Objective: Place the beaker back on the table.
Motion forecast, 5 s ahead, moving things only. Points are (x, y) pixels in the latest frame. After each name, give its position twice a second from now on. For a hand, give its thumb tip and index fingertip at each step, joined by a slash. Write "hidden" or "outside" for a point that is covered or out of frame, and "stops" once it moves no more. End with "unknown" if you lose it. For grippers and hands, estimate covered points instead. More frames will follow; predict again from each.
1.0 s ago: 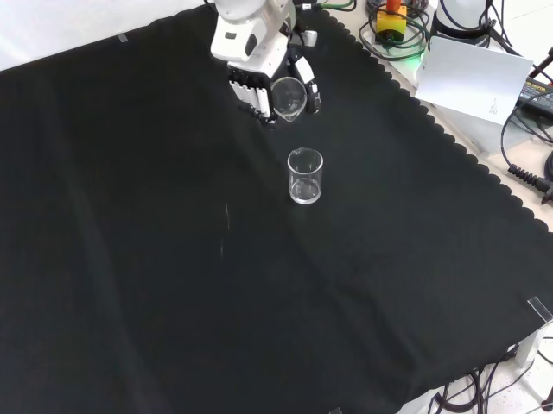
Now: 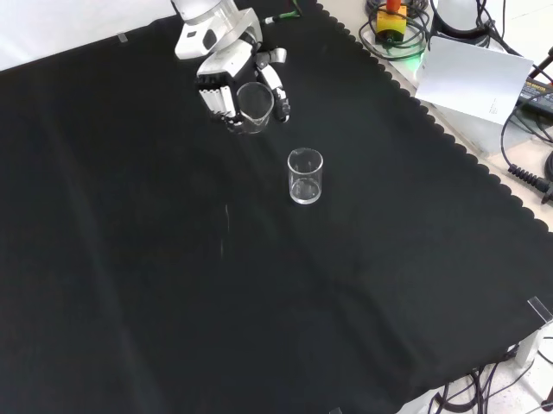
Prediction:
clear glass beaker with spout: (254, 108) (241, 123) (232, 141) (228, 152) (225, 159) (223, 165) (219, 168) (218, 170) stops
white five-fingered robot hand: (283, 119)/(237, 126) (270, 133)/(223, 135) (262, 150)/(214, 153) (258, 159)/(210, 163) (254, 167)/(207, 170) (250, 174)/(204, 176) (246, 176)/(200, 179) (245, 179)/(200, 182) (239, 179)/(195, 196) (239, 174)/(192, 194) (246, 156)/(192, 173)

